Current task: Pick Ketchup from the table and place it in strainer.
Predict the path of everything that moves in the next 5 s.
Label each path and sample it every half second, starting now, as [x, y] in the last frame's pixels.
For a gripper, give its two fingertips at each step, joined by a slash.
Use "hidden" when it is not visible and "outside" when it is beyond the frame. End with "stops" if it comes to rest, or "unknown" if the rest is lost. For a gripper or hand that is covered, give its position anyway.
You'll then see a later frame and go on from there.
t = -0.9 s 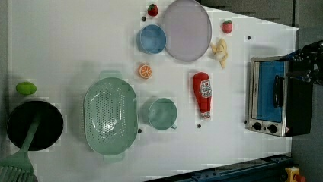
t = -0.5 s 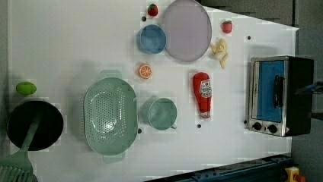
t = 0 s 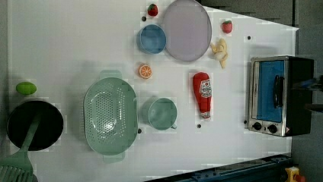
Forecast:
red ketchup bottle: [202, 94] [202, 94] [202, 94] [202, 94] [202, 94] [201, 94] [211, 89] [249, 89] [261, 90] [220, 98] [163, 106]
robot gripper: [293, 86]/[305, 107] [247, 94]/[269, 99] [225, 94]/[249, 94] [210, 94]/[231, 94] [196, 99]/[216, 98] [195, 97]/[209, 97] [205, 93]/[219, 93] [240, 92]/[256, 92] [250, 92]/[269, 93] [209, 100]/[228, 101] [153, 110]/[171, 110]

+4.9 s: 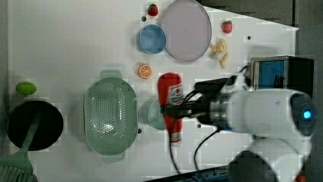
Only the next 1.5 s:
red ketchup bottle: [171, 106] [139, 109] [120, 112] [104, 115]
robot gripper: [161, 109]/[179, 110] [127, 111]/[146, 112] [118, 110]/[139, 110] [110, 109]/[133, 109]

